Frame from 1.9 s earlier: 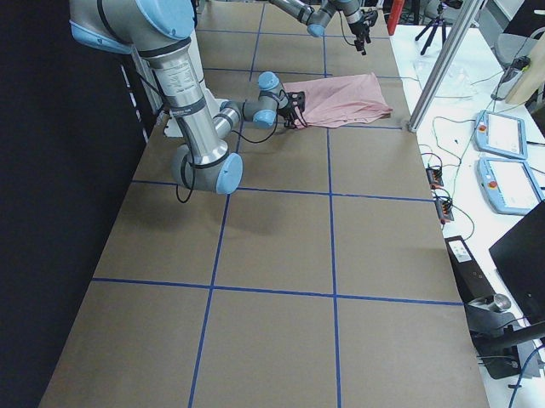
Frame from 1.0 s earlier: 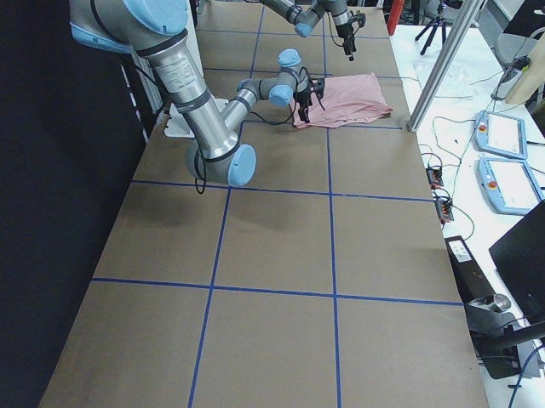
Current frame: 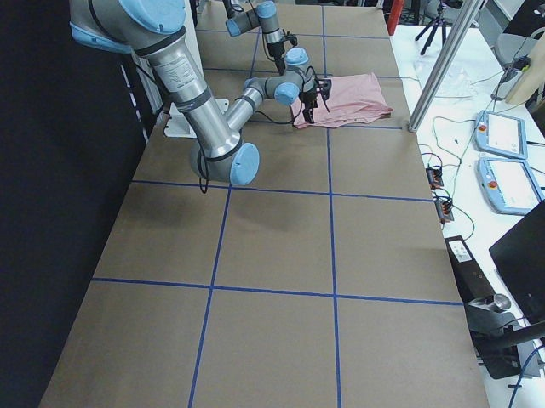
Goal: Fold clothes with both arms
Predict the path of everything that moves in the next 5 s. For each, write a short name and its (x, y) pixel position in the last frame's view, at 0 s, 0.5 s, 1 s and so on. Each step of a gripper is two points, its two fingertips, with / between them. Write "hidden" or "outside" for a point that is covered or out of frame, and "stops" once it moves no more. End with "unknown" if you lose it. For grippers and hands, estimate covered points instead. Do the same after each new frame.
robot's right gripper: (316, 108)/(312, 123) (316, 107)/(312, 122) (316, 107)/(312, 122) (316, 107)/(312, 122) (316, 107)/(312, 122) (316, 108)/(311, 122) (315, 110)/(310, 119) (307, 113)/(302, 123) (304, 115)/(299, 124) (304, 118)/(301, 123) (303, 121)/(303, 122)

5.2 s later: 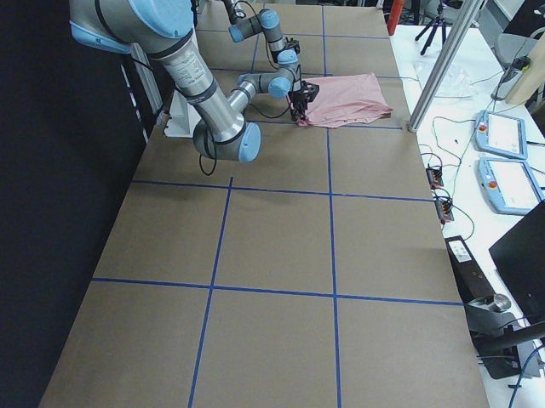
pink cloth: (338, 100) (338, 99) (337, 99) (319, 102) (301, 104) (298, 107) (297, 110) (300, 113) (305, 115) stops
robot's left gripper: (288, 84)/(288, 84) (288, 84)/(288, 84) (290, 80)/(290, 80) (289, 69)/(289, 69) (274, 50)/(274, 50) (265, 54)/(265, 54) (294, 63)/(294, 63) (319, 71)/(319, 73) (340, 54)/(337, 63) (351, 16)/(344, 26) outside
robot's right gripper: (304, 119)/(303, 120) (304, 118)/(304, 118) (302, 112)/(302, 112) (290, 101)/(289, 102) (262, 94)/(261, 94) (252, 92)/(252, 93) (293, 101)/(293, 102) (321, 116)/(320, 118) (338, 116)/(335, 127) (352, 129)/(354, 145) (356, 198)/(364, 222)

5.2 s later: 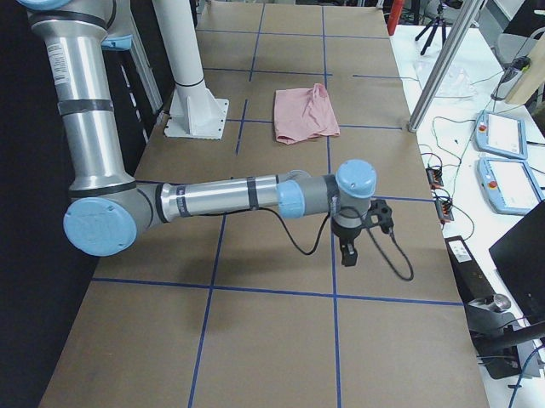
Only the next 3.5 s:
robot's right gripper: (339, 234)/(345, 261) (291, 274)/(294, 306) (276, 272)/(276, 303) stops

